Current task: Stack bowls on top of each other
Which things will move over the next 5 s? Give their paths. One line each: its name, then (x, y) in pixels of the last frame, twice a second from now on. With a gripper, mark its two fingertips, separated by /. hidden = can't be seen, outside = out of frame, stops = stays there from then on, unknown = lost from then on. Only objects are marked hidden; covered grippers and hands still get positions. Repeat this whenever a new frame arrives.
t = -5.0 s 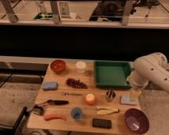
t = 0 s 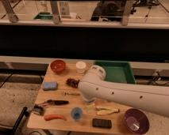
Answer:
robot's right gripper: (89, 111)/(81, 91) (86, 113)/(78, 94) (84, 113)/(76, 93) (75, 100)/(67, 82) (66, 87)/(59, 75) (67, 86)/(64, 80) (65, 81)/(65, 79) (66, 80)/(65, 78) (67, 80)/(66, 76) (68, 79)/(67, 76) (68, 77)/(68, 75)

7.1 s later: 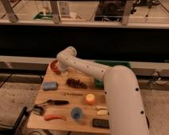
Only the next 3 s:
red bowl: (58, 67) (58, 67) (58, 67) (59, 66) (59, 64) (55, 59) (55, 55)
robot's right gripper: (63, 79)/(56, 66) (61, 78)/(52, 66) (63, 77)/(56, 65) (64, 72)/(62, 66) (60, 68)/(60, 67) (57, 65)/(57, 64) (62, 61)/(62, 60)

